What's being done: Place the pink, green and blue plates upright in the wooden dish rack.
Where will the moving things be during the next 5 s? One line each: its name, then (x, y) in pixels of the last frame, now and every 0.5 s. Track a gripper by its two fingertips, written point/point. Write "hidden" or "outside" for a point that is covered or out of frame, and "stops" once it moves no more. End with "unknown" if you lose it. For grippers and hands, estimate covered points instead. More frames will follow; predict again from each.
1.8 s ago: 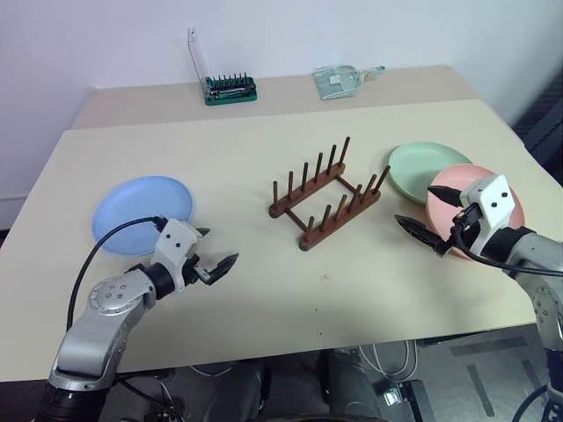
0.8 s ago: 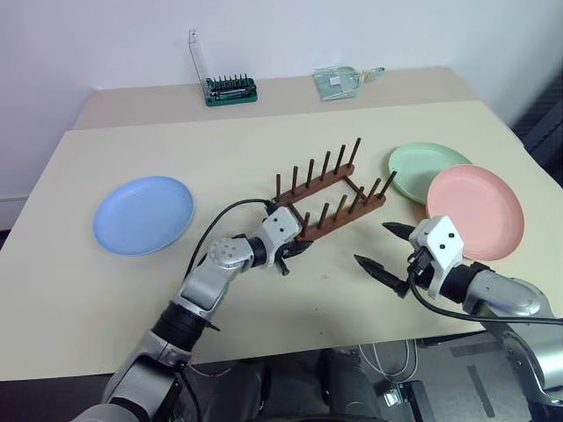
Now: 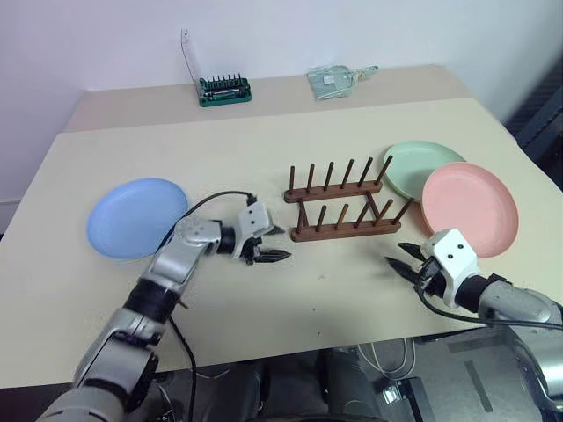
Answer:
wooden dish rack: (345, 203) (348, 195) (347, 188) stops
pink plate: (474, 211) (474, 211) (477, 208) (490, 192) (503, 177) (466, 109) (419, 109) (420, 117) (417, 133) (413, 156) (403, 154)
left gripper: (286, 231)/(292, 254) (300, 231)/(308, 245) (310, 222)/(319, 237) (315, 227)/(324, 243) (320, 233)/(329, 248) (318, 231)/(326, 248) (312, 227)/(322, 243) stops
right gripper: (385, 257)/(398, 244) (387, 234)/(392, 230) (388, 225)/(394, 219) (421, 220)/(426, 214) (453, 216)/(459, 209) (448, 137)/(459, 133) (421, 120)/(431, 116) (426, 125)/(435, 122) (423, 128)/(439, 124) (428, 157)/(457, 144) (444, 200)/(474, 177)

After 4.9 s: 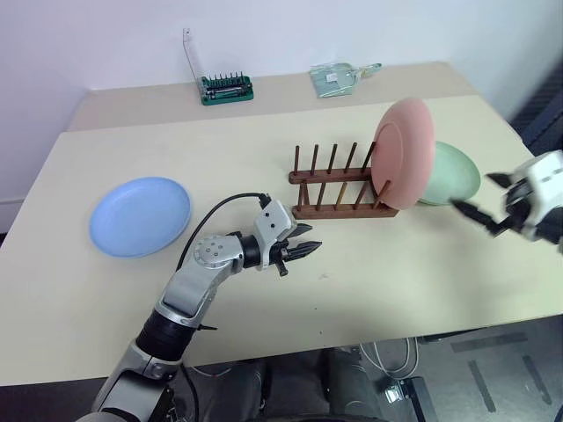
green plate: (432, 174) (432, 174) (530, 107) (406, 31) (373, 104) (361, 145) (364, 153) stops
blue plate: (142, 216) (142, 216) (142, 216) (142, 216) (142, 216) (142, 216) (142, 216) (141, 216) (165, 195) (213, 159) (240, 143)
left gripper: (312, 227)/(322, 243) (312, 227)/(322, 243) (308, 228)/(318, 244) (307, 229)/(317, 245) (307, 229)/(317, 244) (307, 229)/(317, 245) (177, 201)/(198, 206) (91, 201)/(110, 202) (127, 208)/(133, 218) (139, 154)/(149, 157) (103, 115)/(122, 103)
right gripper: (450, 200)/(486, 174) (421, 200)/(427, 190) (496, 154)/(503, 146) (403, 56)/(415, 53) (373, 109)/(384, 107) (363, 120)/(381, 114) (330, 142)/(346, 118) (300, 172)/(312, 138) (290, 196)/(302, 153) (279, 200)/(290, 152) (271, 191)/(275, 165)

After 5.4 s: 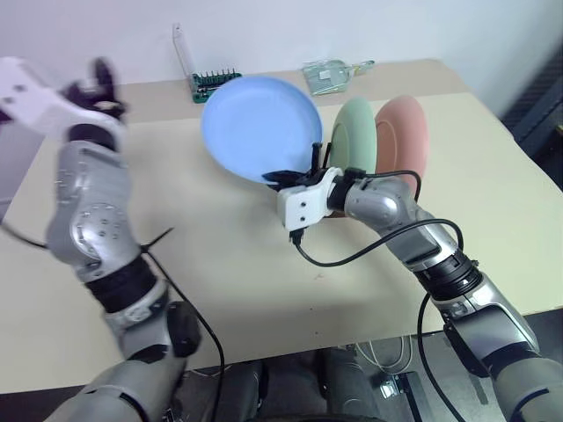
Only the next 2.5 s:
blue plate: (261, 130) (283, 117) (295, 136) (307, 154) (309, 156) (312, 157)
left gripper: (74, 84)/(101, 59) (79, 124)/(108, 112) (144, 153)/(171, 152) (208, 181)/(235, 193) (216, 196)/(240, 209) (223, 214)/(244, 229)
right gripper: (266, 184)/(262, 176) (277, 147)/(278, 141) (287, 133)/(292, 129) (297, 118)/(306, 116) (348, 157)/(377, 150) (417, 216)/(445, 195)

